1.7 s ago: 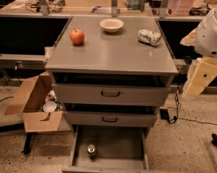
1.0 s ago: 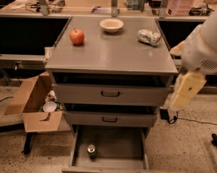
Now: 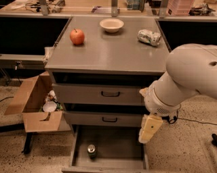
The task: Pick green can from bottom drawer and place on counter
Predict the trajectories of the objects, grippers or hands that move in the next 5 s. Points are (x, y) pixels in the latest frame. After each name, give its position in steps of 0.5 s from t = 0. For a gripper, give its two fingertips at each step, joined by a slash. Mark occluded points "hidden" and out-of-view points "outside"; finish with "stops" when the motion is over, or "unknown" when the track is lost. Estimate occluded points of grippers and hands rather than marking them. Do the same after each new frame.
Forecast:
robot gripper with yellow fingers: (142, 141)/(140, 91) (132, 150)/(132, 104) (123, 159)/(123, 117) (116, 166)/(116, 128) (112, 169)/(113, 133) (111, 169)/(112, 134) (107, 169)/(108, 137) (103, 169)/(105, 139) (99, 168)/(103, 140) (96, 167)/(101, 141) (93, 164)/(99, 140)

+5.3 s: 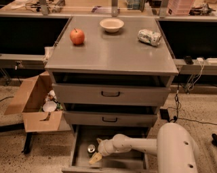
green can: (92, 151) (92, 151) (92, 151) (93, 151) (96, 148) (100, 144) (99, 144) (96, 142) (94, 137) (93, 133) (93, 129)
robot gripper with yellow fingers: (91, 163)/(97, 139) (90, 160)/(96, 141) (89, 158)/(94, 143) (90, 156)/(94, 144) (92, 153)/(95, 141) (97, 150)/(99, 136) (96, 150)/(98, 136) (93, 149)/(95, 133) (92, 145)/(92, 128) (91, 141)/(91, 122) (90, 137)/(91, 118)

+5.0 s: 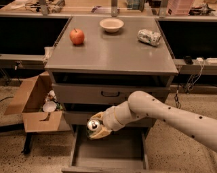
green can: (93, 129) (93, 104) (93, 92) (94, 82) (98, 60) (101, 47) (104, 38) (103, 39) (103, 40) (103, 42) (104, 43)
robot gripper with yellow fingers: (90, 137)/(91, 118) (91, 111)/(92, 92) (91, 99)/(92, 80) (92, 88)/(94, 68) (95, 65)/(100, 46) (97, 49)/(105, 33) (99, 39)/(106, 26) (98, 39)/(105, 28) (98, 40)/(105, 29) (97, 41)/(105, 30) (97, 42)/(104, 29)

